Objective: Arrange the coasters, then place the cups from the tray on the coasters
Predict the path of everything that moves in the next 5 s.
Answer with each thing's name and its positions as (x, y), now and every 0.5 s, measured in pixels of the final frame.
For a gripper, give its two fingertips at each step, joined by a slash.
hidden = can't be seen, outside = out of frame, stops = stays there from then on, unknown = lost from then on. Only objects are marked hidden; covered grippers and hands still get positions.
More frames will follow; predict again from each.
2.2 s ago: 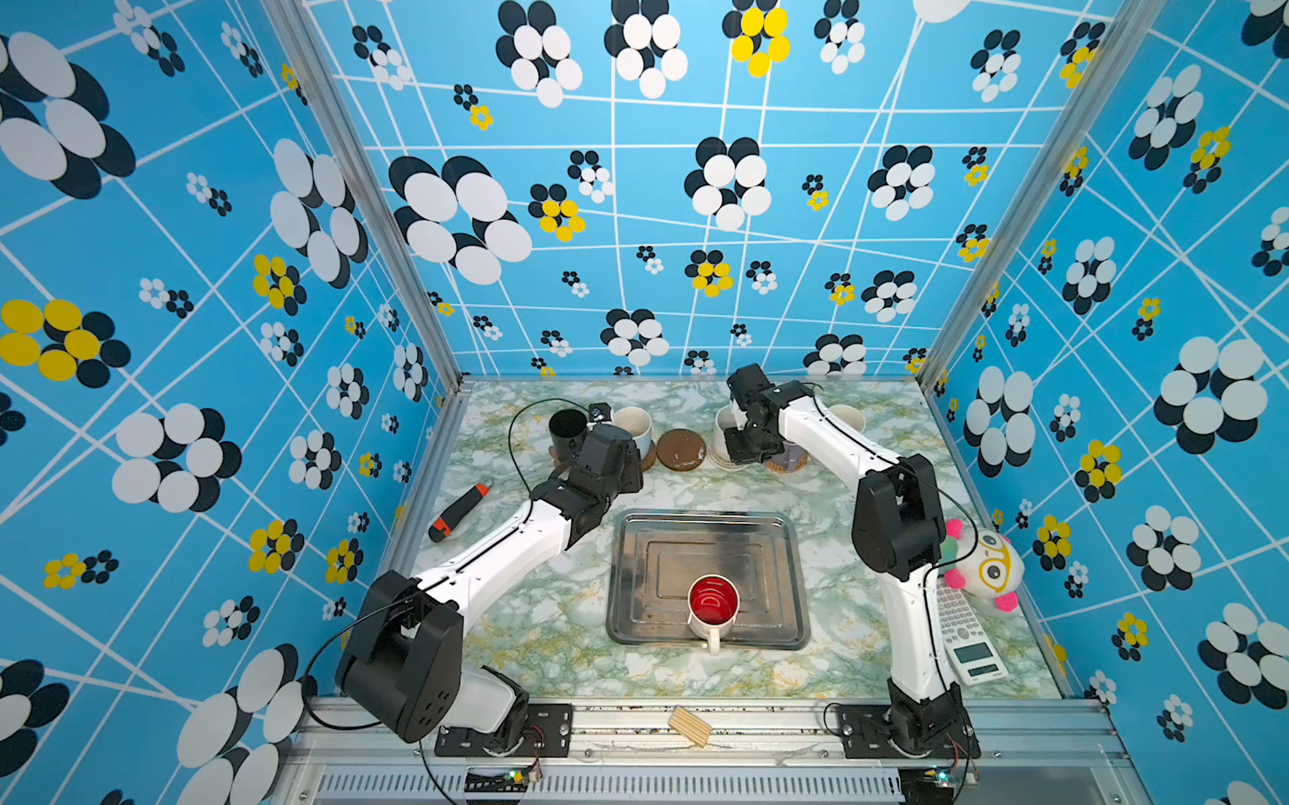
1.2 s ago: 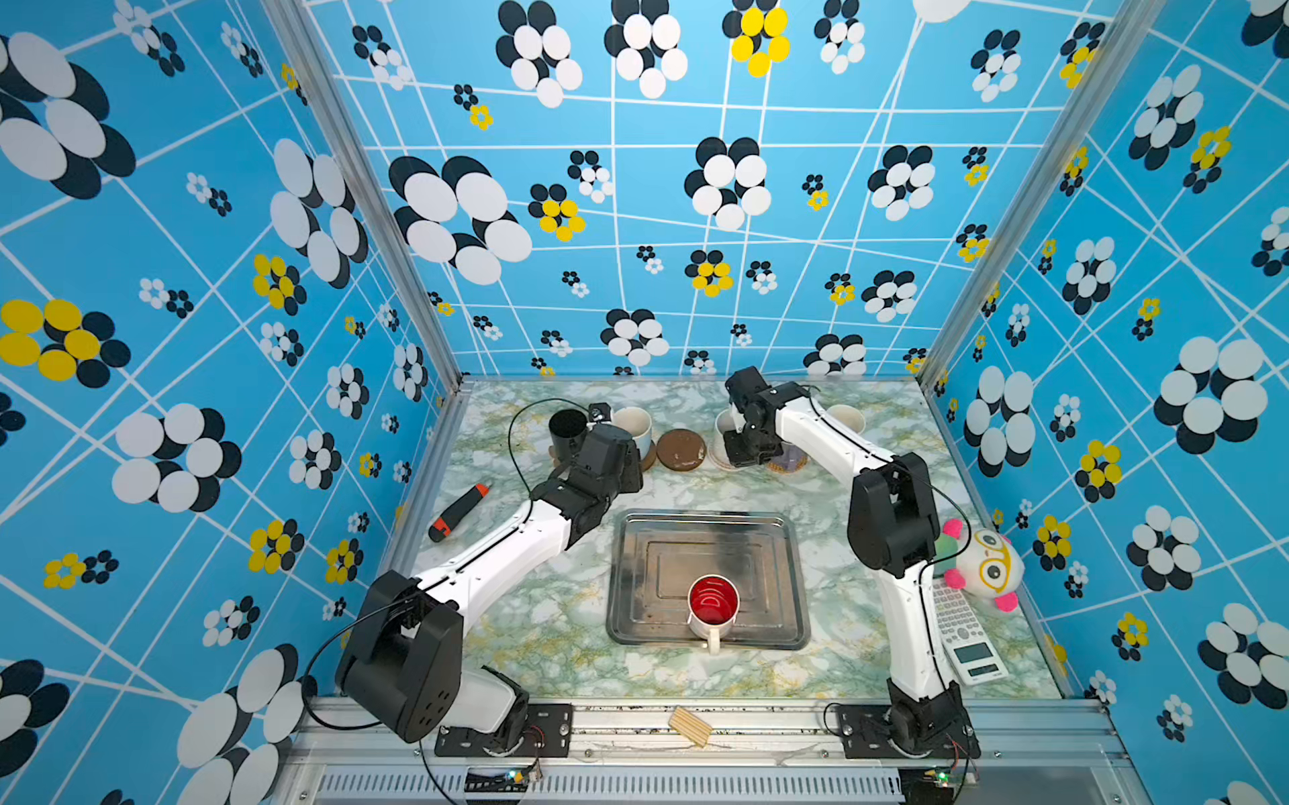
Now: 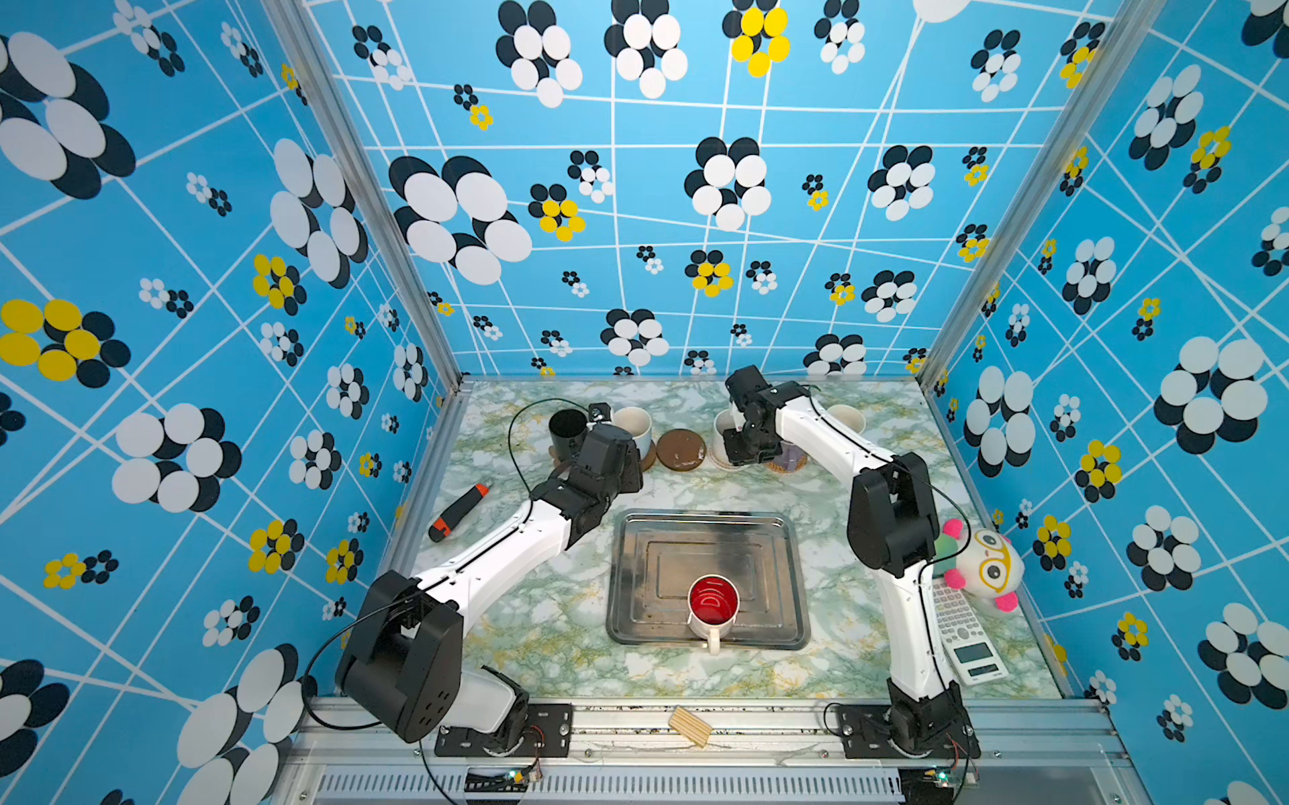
left gripper: (608, 459)/(641, 463) (605, 460)/(638, 464) (599, 461)/(634, 465) (600, 459)/(638, 464) (619, 458)/(659, 465) (649, 473)/(689, 482) (661, 524)/(698, 537) (674, 574)/(710, 588) (683, 604)/(717, 620) (690, 621)/(724, 637) (696, 629)/(730, 643)
right gripper: (733, 457)/(753, 447) (734, 457)/(761, 444) (744, 459)/(768, 442) (757, 440)/(766, 416) (764, 427)/(759, 400) (761, 443)/(755, 420) (761, 445)/(755, 423) stops

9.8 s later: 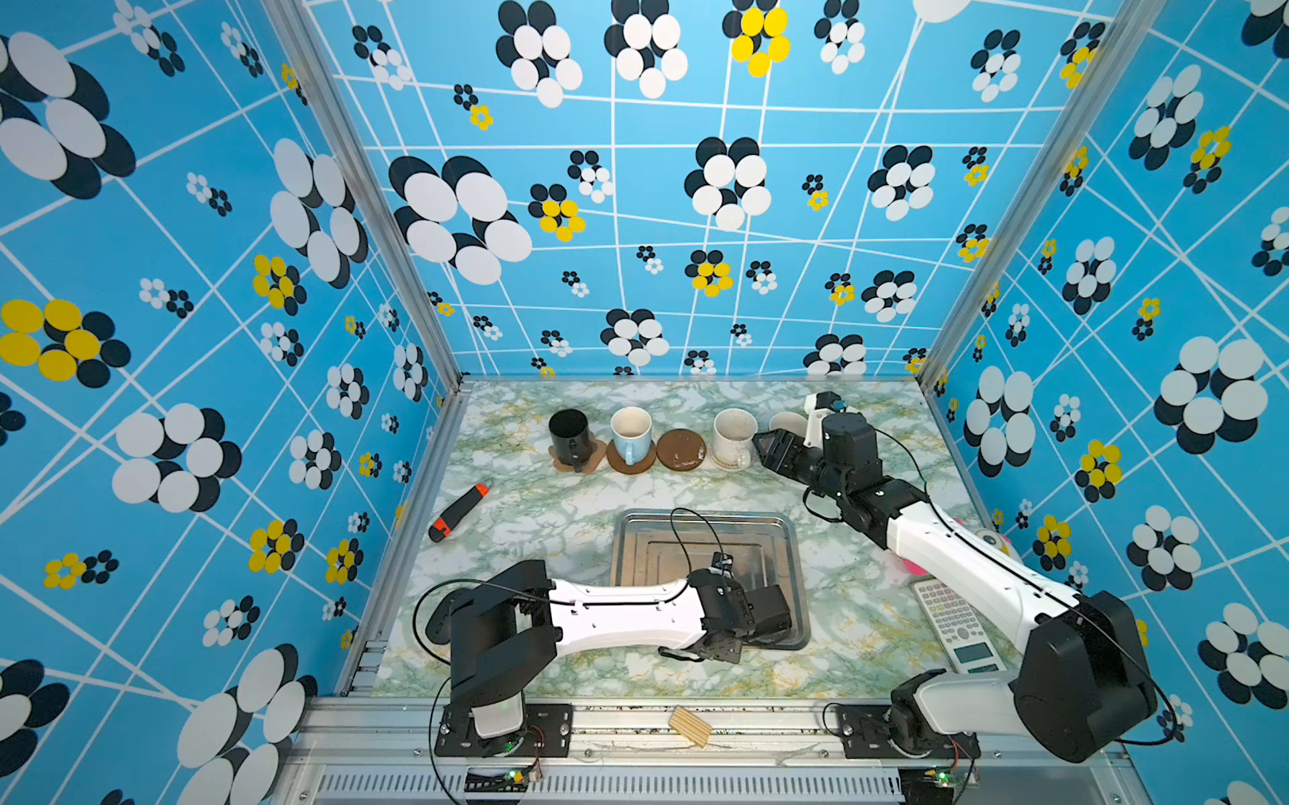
left gripper: (709, 634)/(721, 636) (709, 634)/(721, 636) (707, 634)/(719, 636) (705, 626)/(717, 628) (701, 588)/(713, 590) (695, 551)/(707, 554) (690, 514)/(702, 518) (689, 493)/(701, 497) (687, 473)/(699, 477) (685, 459)/(697, 463) (680, 450)/(692, 454)

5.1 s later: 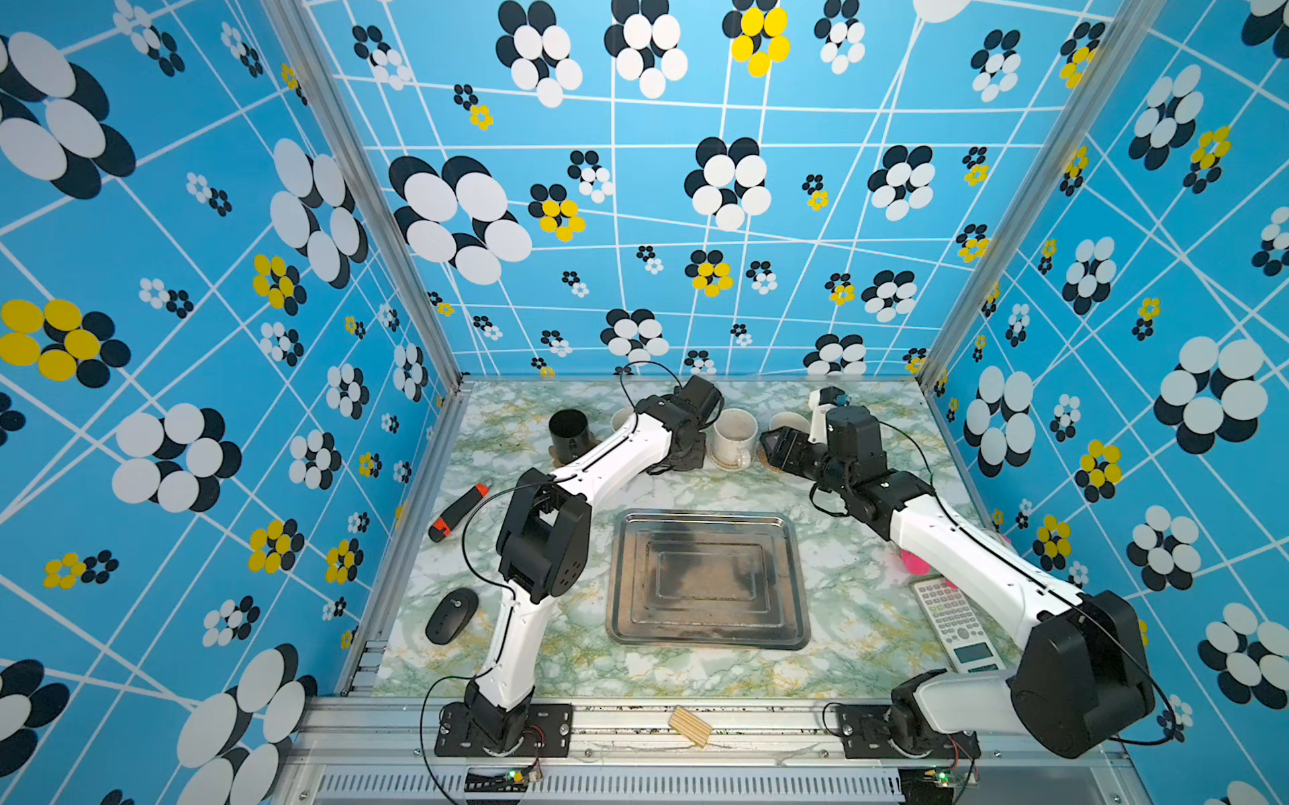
left gripper: (679, 449)/(691, 453) (681, 447)/(693, 451) (679, 449)/(691, 453) (677, 452)/(690, 456) (677, 453)/(689, 457) (677, 453)/(689, 457) (675, 453)/(691, 457) (669, 449)/(700, 457) (667, 444)/(706, 454) (639, 441)/(683, 449) (563, 467)/(617, 473)
right gripper: (763, 447)/(759, 435) (765, 447)/(761, 435) (766, 447)/(762, 435) (767, 447)/(763, 435) (767, 447)/(763, 435) (767, 447)/(763, 435) (767, 447)/(763, 435) (769, 447)/(765, 435) (774, 448)/(770, 431) (790, 460)/(784, 436) (818, 463)/(861, 465)

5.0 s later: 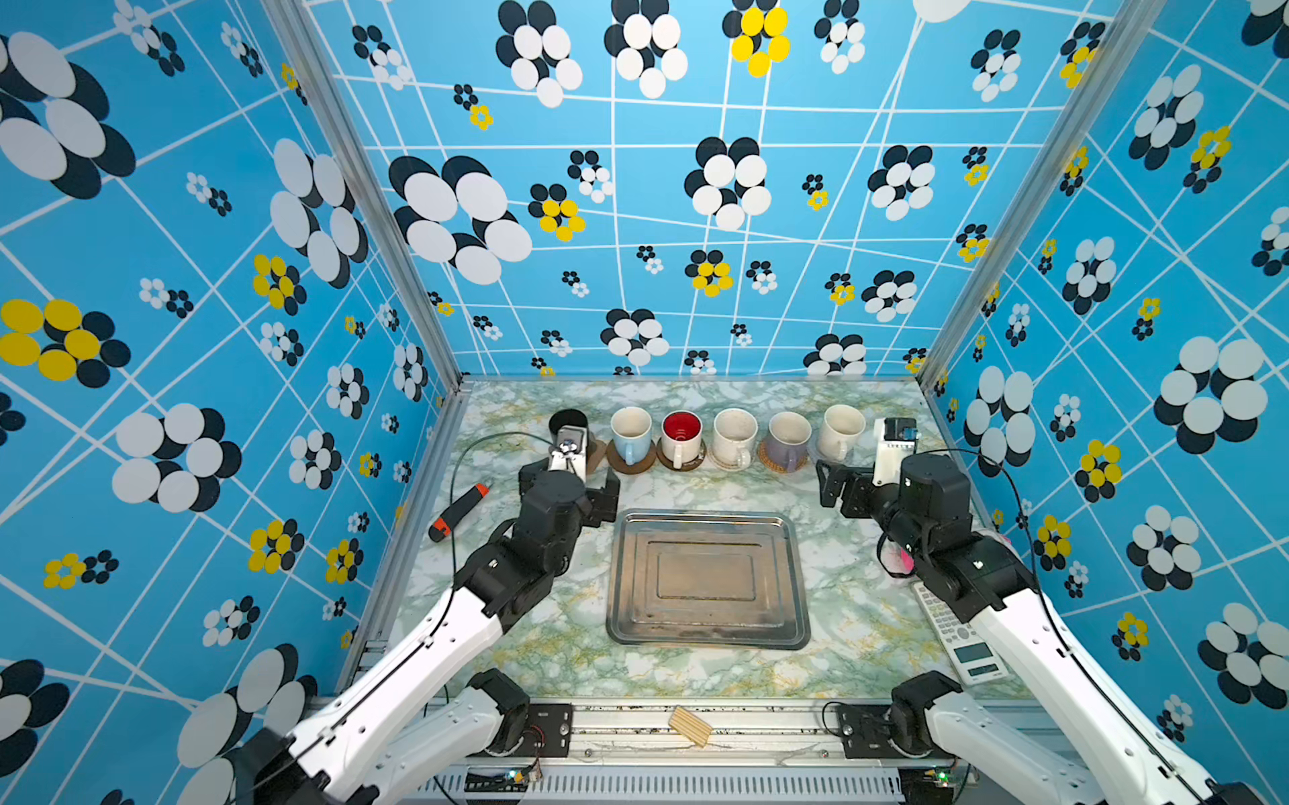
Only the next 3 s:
left gripper: (558, 469)/(612, 475) (514, 507)/(570, 509) (502, 497)/(556, 497) (506, 495)/(560, 495) (507, 491)/(562, 491) (507, 478)/(561, 478) (506, 479)/(560, 479)
right gripper: (820, 463)/(866, 467) (836, 493)/(884, 497) (846, 492)/(896, 496) (844, 479)/(894, 485) stops

